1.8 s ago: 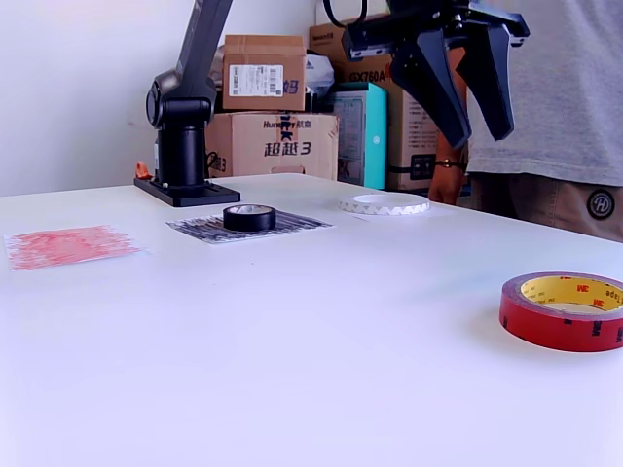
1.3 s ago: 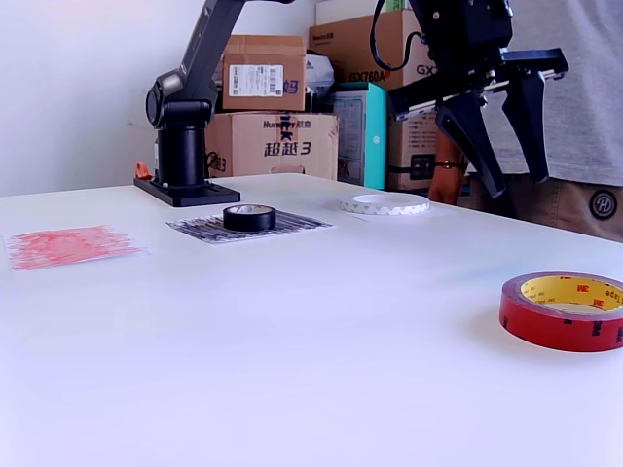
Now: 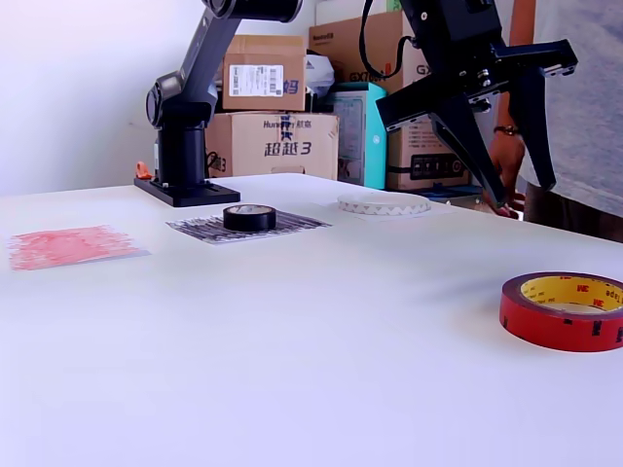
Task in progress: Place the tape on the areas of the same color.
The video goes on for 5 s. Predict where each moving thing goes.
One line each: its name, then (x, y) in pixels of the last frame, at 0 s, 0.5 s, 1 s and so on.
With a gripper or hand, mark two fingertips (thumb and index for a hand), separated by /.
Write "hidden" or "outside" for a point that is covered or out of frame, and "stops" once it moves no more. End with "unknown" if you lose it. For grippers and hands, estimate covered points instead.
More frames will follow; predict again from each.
red tape roll: (573, 311) (494, 277) (386, 256) stops
black robot gripper: (500, 202)/(549, 188) (511, 202)/(560, 185) (487, 310)/(535, 296) (492, 246)/(540, 232) (498, 182)/(545, 168) (474, 172)/(524, 158) (460, 60)/(510, 48) outside (270, 0)/(308, 7) (271, 109)/(307, 109) (279, 177)/(315, 172)
hand, with bracelet on the left: (512, 202)/(516, 218) (533, 194)/(545, 206) (531, 185)/(535, 201) (525, 190)/(536, 207) (520, 195)/(536, 212) (513, 211)/(527, 220) (519, 218)/(532, 225) stops
hand, with watch on the right: outside (569, 258)/(527, 257) (515, 248)/(455, 226) (556, 238)/(530, 232) (597, 228)/(605, 238) outside outside outside outside outside outside

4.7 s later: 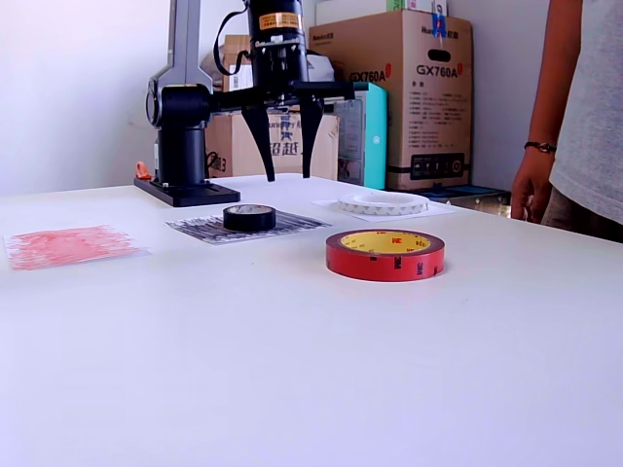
red tape roll: (386, 256) (386, 256) (386, 256) (386, 256) (386, 256) (384, 244) (380, 216) (376, 187) (231, 119) (77, 162) (64, 181)
black robot gripper: (272, 181)/(307, 177) (284, 174)/(321, 169) (310, 180)/(348, 173) (315, 201)/(354, 196) (323, 220)/(363, 216) (321, 226)/(357, 223) (317, 211)/(346, 209) (313, 197)/(336, 195) (167, 137)/(186, 134) (26, 169)/(41, 169) (15, 184)/(31, 184)
hand, with bracelet on the left: (517, 220)/(531, 229) (519, 220)/(531, 229) (518, 220)/(531, 229) (517, 219)/(531, 228) (517, 219)/(531, 228) (511, 217)/(520, 225) (495, 213)/(495, 219) (479, 209)/(469, 213) (464, 207)/(467, 213) (413, 198)/(410, 207) outside
hand, with watch on the right: outside outside outside outside outside outside outside outside (535, 191)/(541, 203) (523, 205)/(533, 218) (488, 182)/(505, 196)

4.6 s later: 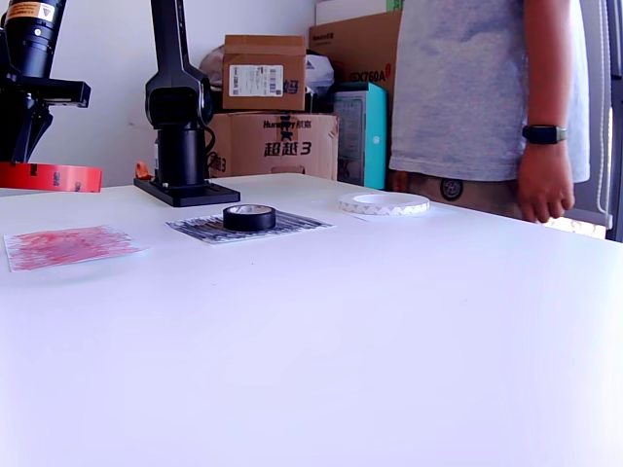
red tape roll: (48, 177) (68, 182) (89, 188) (84, 195) (63, 204) (56, 214) (60, 224) (63, 235) stops
black robot gripper: (0, 180)/(15, 181) (19, 184)/(36, 185) (38, 189)/(57, 189) (33, 195)/(53, 195) (12, 203)/(32, 203) (6, 209)/(28, 210) (8, 214)/(35, 217) (11, 219)/(41, 223) (0, 177)/(24, 182) outside outside
hand, with bracelet on the left: (401, 196)/(395, 205) outside outside outside outside outside outside (321, 178)/(313, 185) (326, 180)/(319, 188) (329, 184)/(321, 192) (330, 184)/(322, 192)
hand, with watch on the right: (520, 208)/(531, 222) (480, 176)/(498, 190) (440, 143)/(466, 158) (432, 148)/(456, 162) (444, 177)/(460, 191) (461, 195)/(475, 208) (482, 207)/(495, 218) (503, 218)/(516, 229) (502, 217)/(515, 228) (516, 217)/(529, 229) (513, 218)/(526, 229)

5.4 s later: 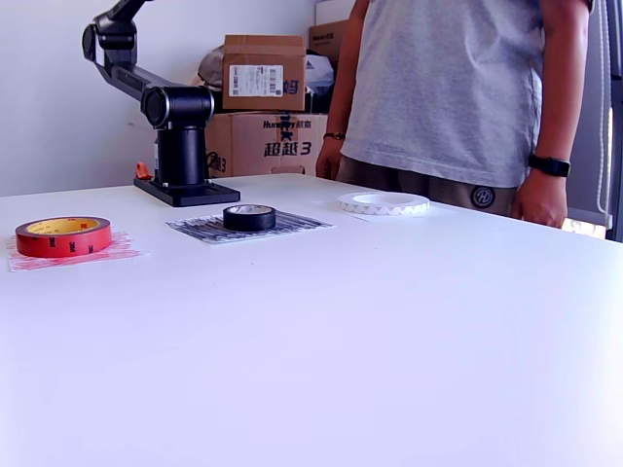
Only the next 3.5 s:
hand, with bracelet on the left: (328, 183)/(320, 191) (328, 183)/(321, 190) (329, 182)/(321, 190) (328, 182)/(320, 190) (326, 182)/(319, 190) (324, 181)/(317, 189) (298, 183)/(290, 190) (257, 186)/(248, 192)
hand, with watch on the right: (512, 218)/(526, 229) (510, 218)/(524, 229) (509, 219)/(522, 230) (506, 219)/(520, 231) (508, 219)/(521, 231) (504, 218)/(518, 230) (474, 210)/(488, 221) (429, 197)/(443, 207)

